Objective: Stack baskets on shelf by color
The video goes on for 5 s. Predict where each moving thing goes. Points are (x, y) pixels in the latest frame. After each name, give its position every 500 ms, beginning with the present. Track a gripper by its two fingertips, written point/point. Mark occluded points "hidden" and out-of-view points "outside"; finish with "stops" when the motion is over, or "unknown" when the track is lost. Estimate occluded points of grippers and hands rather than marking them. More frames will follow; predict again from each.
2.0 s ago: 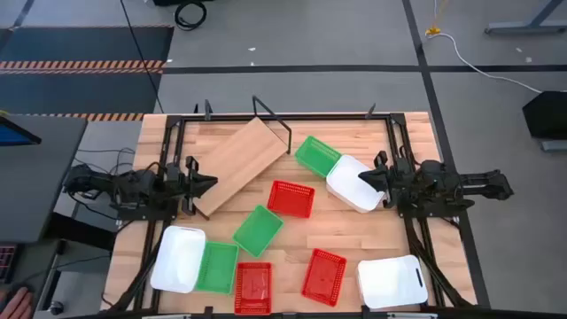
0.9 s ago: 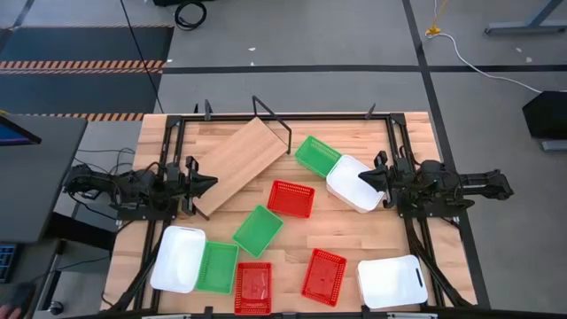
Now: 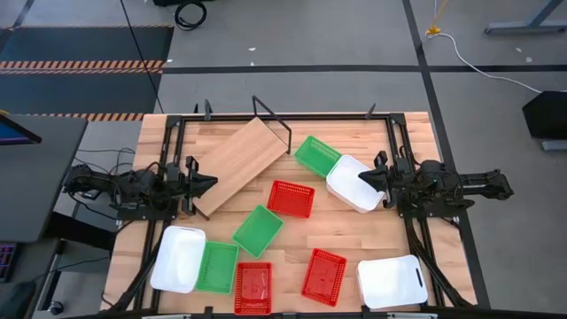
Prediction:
robot's left gripper: (218, 179)/(218, 181) (218, 179)/(218, 181) (210, 178)/(209, 179) (230, 173)/(229, 175) (247, 154)/(247, 156) (245, 150)/(245, 152) (247, 154)/(247, 158) (243, 154)/(247, 166) (247, 150)/(253, 161) (247, 153)/(253, 164) (247, 156)/(252, 167)
robot's right gripper: (358, 174)/(358, 174) (358, 174)/(358, 173) (358, 174)/(358, 174) (360, 168)/(360, 167) (371, 159)/(371, 158) (333, 150)/(333, 149) (303, 138)/(302, 137) (296, 181)/(297, 178) (305, 196)/(317, 190) (301, 210)/(314, 209) (305, 202)/(314, 202)

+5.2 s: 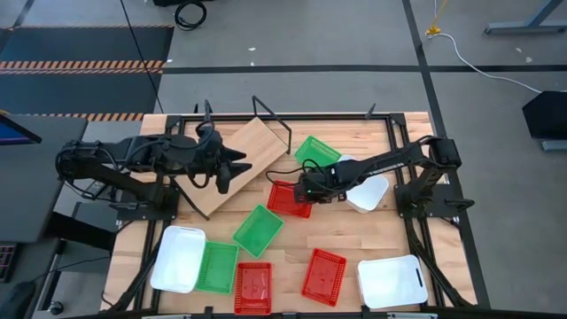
red plastic basket: (290, 198) (280, 195) (264, 180) (258, 164) (253, 149) (255, 141) stops
robot's left gripper: (247, 156)/(252, 165) (248, 156)/(252, 164) (248, 156)/(252, 164) (249, 154)/(253, 162) (248, 155)/(252, 163) (249, 153)/(252, 161) (249, 161)/(252, 169) (245, 165)/(247, 174) (234, 167)/(237, 175) (236, 180)/(237, 190) (233, 192)/(231, 204)
robot's right gripper: (308, 200)/(313, 200) (297, 191)/(298, 191) (286, 175)/(286, 175) (279, 151)/(279, 152) (272, 156)/(273, 157) (273, 147)/(275, 150) (264, 143)/(267, 146) (258, 181)/(259, 180) (273, 212)/(274, 207) (267, 225)/(270, 216) (256, 231)/(261, 219)

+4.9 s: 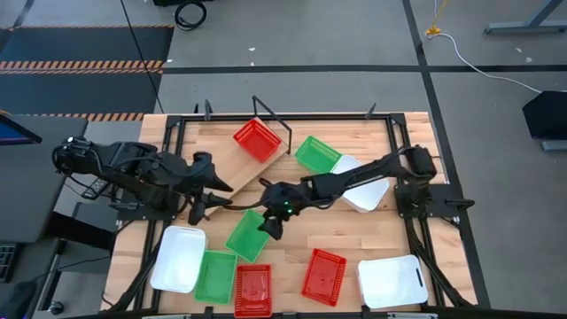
green plastic basket: (251, 235) (245, 236) (246, 235) (246, 234) (246, 234) (246, 234) (249, 227) (252, 220) (245, 195) (245, 167) (240, 172)
robot's left gripper: (233, 191)/(232, 203) (227, 195)/(225, 206) (221, 192)/(220, 203) (221, 188)/(221, 199) (219, 186)/(218, 197) (214, 184)/(214, 195) (215, 185)/(214, 195) (215, 182)/(215, 193) (216, 182)/(215, 193) (215, 175)/(215, 187) (214, 170)/(216, 182)
robot's right gripper: (258, 231)/(263, 219) (259, 233)/(266, 221) (254, 220)/(260, 208) (259, 218)/(263, 209) (252, 217)/(256, 211) (255, 221)/(258, 214) (267, 221)/(267, 221) (270, 220)/(270, 219) (265, 200)/(265, 200) (257, 183)/(257, 183) (255, 179)/(255, 180)

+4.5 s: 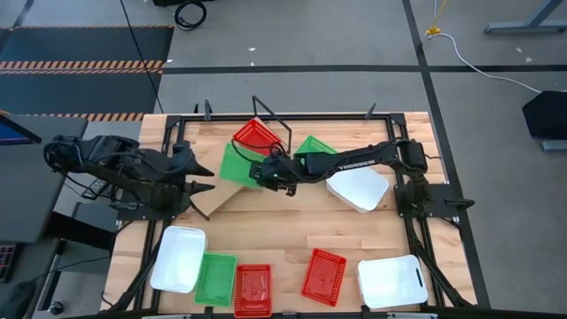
green plastic basket: (245, 167) (240, 172) (236, 177) (232, 181) stops
robot's left gripper: (215, 175)/(215, 187) (214, 170)/(216, 182) (214, 169)/(216, 181) (214, 169)/(216, 181) (213, 174)/(215, 185) (213, 172)/(220, 179) (218, 180)/(228, 182) (219, 177)/(230, 177) (217, 167)/(225, 173) (224, 160)/(230, 168) (215, 170)/(220, 179)
robot's right gripper: (257, 183)/(257, 183) (255, 179)/(255, 180) (251, 174)/(256, 178) (237, 175)/(243, 179) (224, 157)/(227, 159) (264, 161)/(266, 158) (283, 143)/(284, 138) (287, 149)/(287, 143) (289, 157)/(288, 151) (287, 148)/(288, 142) (286, 146)/(288, 141)

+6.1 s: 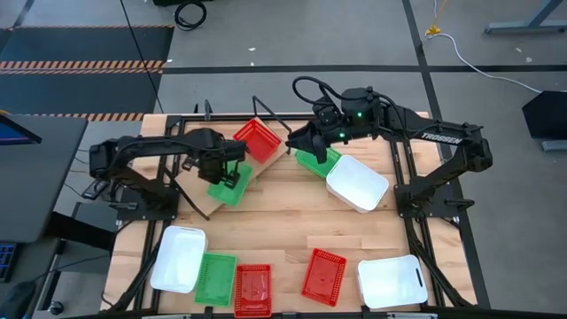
green plastic basket: (230, 181) (236, 167) (232, 163) stops
robot's left gripper: (213, 182)/(214, 182) (221, 178)/(222, 178) (221, 176)/(222, 176) (224, 175)/(227, 173) (223, 176)/(229, 174) (210, 175)/(216, 173) (206, 164)/(212, 164) (233, 161)/(239, 160) (255, 160)/(259, 164) (217, 213)/(216, 220) (179, 257)/(176, 276)
robot's right gripper: (286, 143)/(288, 137) (292, 154)/(290, 148) (303, 151)/(300, 145) (304, 153)/(301, 147) (303, 151)/(301, 145) (303, 150)/(301, 144) (302, 148)/(301, 142) (299, 142)/(298, 136) (303, 147)/(305, 141) (308, 147)/(311, 142) (309, 156)/(310, 149)

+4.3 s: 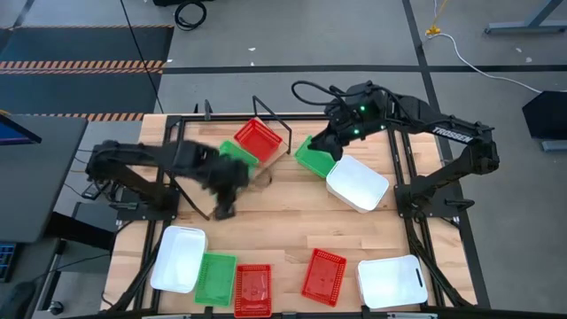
white plastic basket: (178, 259) (178, 259) (178, 259) (179, 258) (180, 257) (178, 253) (186, 245) (209, 211) (212, 177) (206, 180) (208, 187)
robot's left gripper: (235, 193)/(236, 200) (194, 243)/(192, 256) (173, 271)/(169, 293) (171, 287)/(167, 305) (172, 282)/(169, 295) (169, 286)/(169, 287) (178, 278)/(178, 279) (222, 249)/(222, 249) (231, 200)/(231, 200) (221, 208)/(222, 208) (222, 214)/(222, 214)
robot's right gripper: (308, 148)/(311, 142) (309, 154)/(311, 148) (311, 163)/(311, 155) (305, 169)/(309, 160) (303, 165)/(309, 158) (296, 169)/(303, 162) (296, 164)/(301, 155) (295, 160)/(298, 150) (296, 158)/(298, 149) (298, 162)/(299, 154) (300, 164)/(301, 156)

